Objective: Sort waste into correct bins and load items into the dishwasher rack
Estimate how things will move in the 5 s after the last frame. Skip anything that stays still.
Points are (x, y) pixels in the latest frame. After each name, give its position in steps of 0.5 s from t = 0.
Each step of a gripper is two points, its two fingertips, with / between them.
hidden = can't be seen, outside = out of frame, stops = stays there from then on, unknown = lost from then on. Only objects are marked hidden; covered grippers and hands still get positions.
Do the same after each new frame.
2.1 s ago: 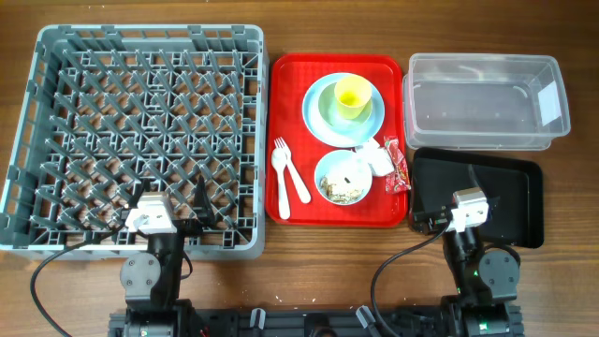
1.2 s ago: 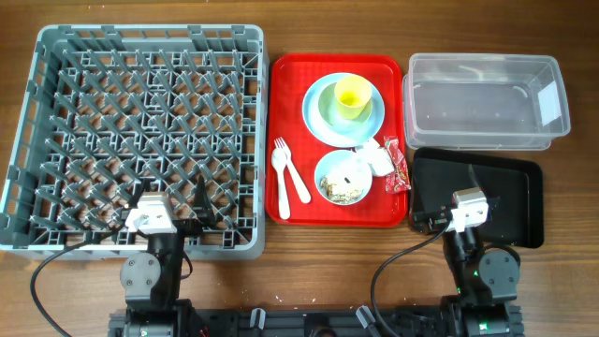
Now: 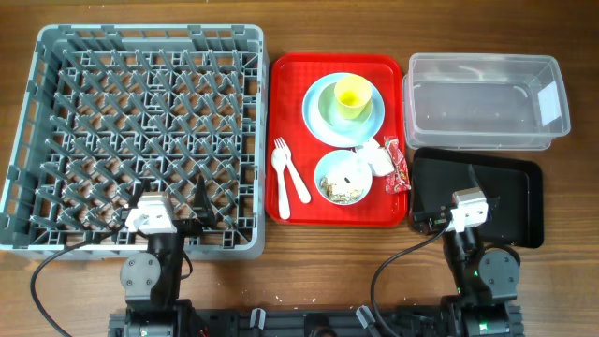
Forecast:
white plastic fork: (293, 170) (293, 170) (293, 170) (293, 170) (295, 171) (299, 174) (287, 179) (263, 189) (247, 196) stops
robot's left gripper: (148, 179)/(198, 176) (148, 179)/(198, 176) (149, 173)/(201, 174) (282, 166)/(298, 164) (293, 169)/(300, 167) (296, 176)/(301, 175) (286, 138)/(287, 138) (237, 153)/(237, 153) (227, 146)/(250, 146) (296, 176)/(304, 175) (277, 158)/(291, 156)

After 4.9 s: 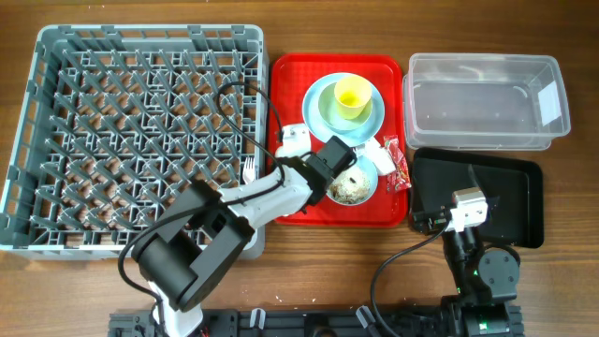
white plastic spoon: hidden (291, 177) (254, 179) (240, 182) (241, 186) (242, 190) stops
light blue bowl: (349, 178) (349, 178) (349, 178) (349, 178) (349, 178) (349, 178) (343, 178) (333, 177) (327, 176) stops
rice and food scraps: (348, 184) (348, 184) (348, 184) (348, 184) (348, 184) (348, 184) (342, 184) (332, 184) (326, 184) stops
robot's left gripper: (280, 164)/(296, 162) (295, 159)/(295, 159) (236, 134)/(236, 134) (217, 146)/(259, 136) (150, 123)/(198, 97) stops
robot's right gripper: (414, 177)/(467, 166) (414, 177)/(467, 166) (414, 177)/(467, 166) (414, 177)/(467, 166) (414, 177)/(467, 166) (415, 182)/(466, 170) (396, 178)/(397, 178) (380, 178)/(380, 178) (328, 202)/(338, 202) (368, 155)/(398, 151) (365, 171)/(384, 166)

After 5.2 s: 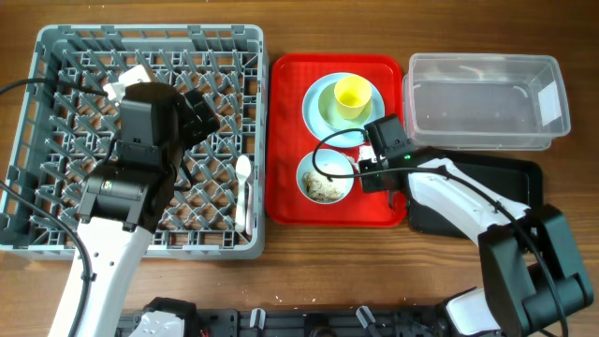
crumpled white napkin: (368, 158) (454, 49) (436, 97) hidden hidden hidden (436, 97) stops
red snack wrapper: (396, 166) (396, 166) (396, 166) hidden hidden hidden (494, 110) stops
light blue bowl: (325, 176) (325, 176) (325, 176) (325, 176) (325, 176) (325, 176) (325, 176) (325, 176) (325, 176) (330, 177) (354, 183)
robot's right gripper: (374, 174)/(375, 174) (458, 72)/(468, 74) (403, 149)/(418, 150) (386, 168)/(406, 167) (393, 176)/(393, 176) (462, 70)/(486, 79) (469, 143)/(499, 157) (429, 204)/(430, 205) (418, 168)/(440, 176) (319, 187)/(323, 186) (379, 180)/(388, 180)

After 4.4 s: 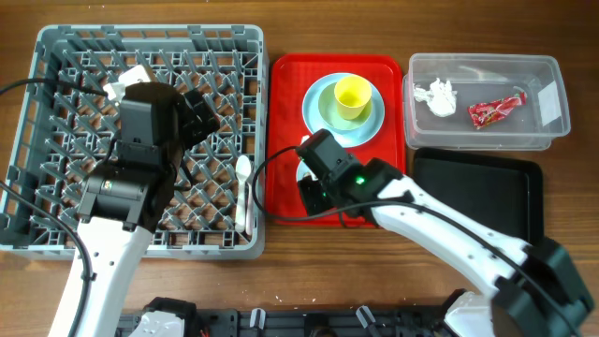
light blue bowl: (325, 176) (349, 182) (374, 188) (385, 191) (418, 191) (480, 171) (474, 162) (459, 155) (348, 177) (336, 180) (329, 186)
rice and food scraps: hidden hidden hidden hidden hidden (483, 200) (467, 201) stops
robot's right gripper: (308, 189)/(315, 187) (388, 184)/(395, 184) (342, 194)/(363, 189) (354, 196)/(355, 195) (383, 187)/(383, 187) (474, 162)/(474, 162) (476, 158)/(476, 158) (480, 147)/(480, 147) (317, 194)/(317, 194) (320, 165)/(362, 151) (488, 161)/(535, 192)

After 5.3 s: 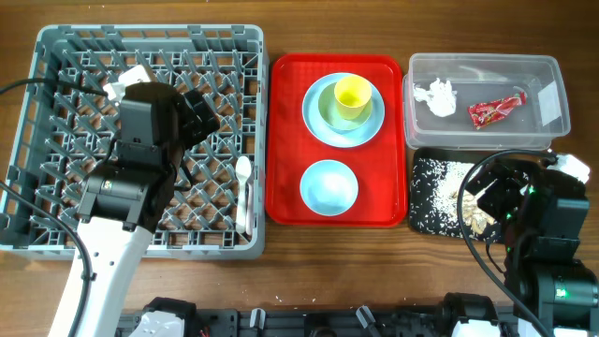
light blue bowl: (328, 187) (328, 187) (328, 187) (333, 189) (335, 190) (336, 188) (326, 178) (276, 115) (222, 50) (230, 77) (217, 72)
robot's left gripper: (150, 123)/(198, 98) (152, 123)/(199, 98) (297, 162)/(315, 163) (345, 194)/(360, 198) (351, 197)/(368, 204) (348, 202)/(361, 207) (349, 200)/(349, 200) (318, 142)/(318, 142) (214, 36)/(214, 36) (197, 67)/(186, 43) (175, 52)/(170, 47)

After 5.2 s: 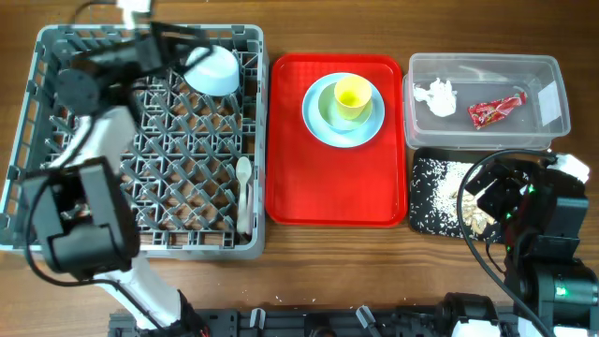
yellow cup: (352, 96) (352, 96) (352, 97) (349, 106) (338, 132) (340, 116) (340, 120) (309, 87) (253, 121) (225, 136) (204, 146)
light blue plate: (343, 110) (343, 110) (343, 112) (339, 119) (329, 139) stops
pale green bowl: (344, 107) (344, 107) (344, 107) (343, 113) (335, 132) stops
robot's left gripper: (216, 48)/(209, 39) (247, 49)/(284, 27) (334, 123)/(334, 123) (325, 145)/(325, 145) (315, 142)/(329, 144) (350, 129)/(362, 132) (356, 126)/(367, 130) (341, 91)/(341, 91) (239, 117)/(239, 116) (198, 161)/(214, 130) (204, 90)/(244, 83)

